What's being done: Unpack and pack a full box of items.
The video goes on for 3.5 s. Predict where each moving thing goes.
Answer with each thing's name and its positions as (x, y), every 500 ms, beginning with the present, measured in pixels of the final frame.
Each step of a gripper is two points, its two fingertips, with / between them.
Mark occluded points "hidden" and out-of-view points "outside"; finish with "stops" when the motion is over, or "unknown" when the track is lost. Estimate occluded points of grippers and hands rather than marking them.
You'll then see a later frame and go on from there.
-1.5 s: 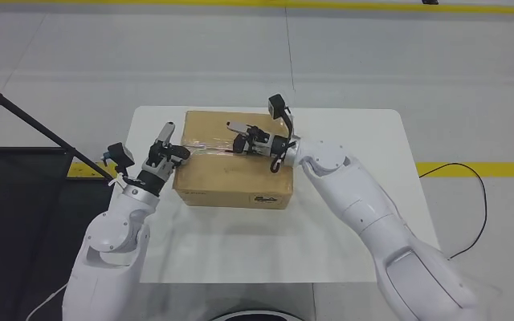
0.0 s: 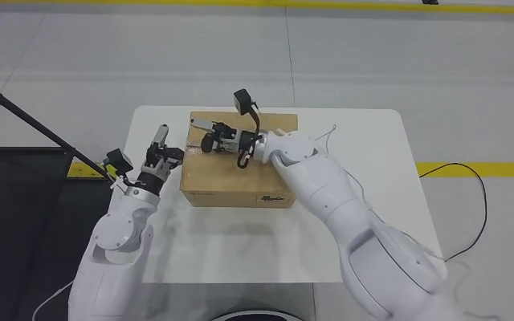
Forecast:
robot's left gripper: (178, 152)/(164, 125) (176, 149)/(162, 122) (172, 148)/(157, 120) (176, 148)/(162, 121) (177, 148)/(164, 120) (177, 148)/(163, 120) (175, 147)/(162, 119) (152, 142)/(131, 115)
robot's right gripper: (192, 120)/(203, 142) (218, 118)/(226, 139) (244, 119)/(246, 139) (275, 118)/(269, 137) (294, 125)/(288, 144) (307, 125)/(300, 146) (311, 126)/(304, 148) (347, 123)/(339, 141)

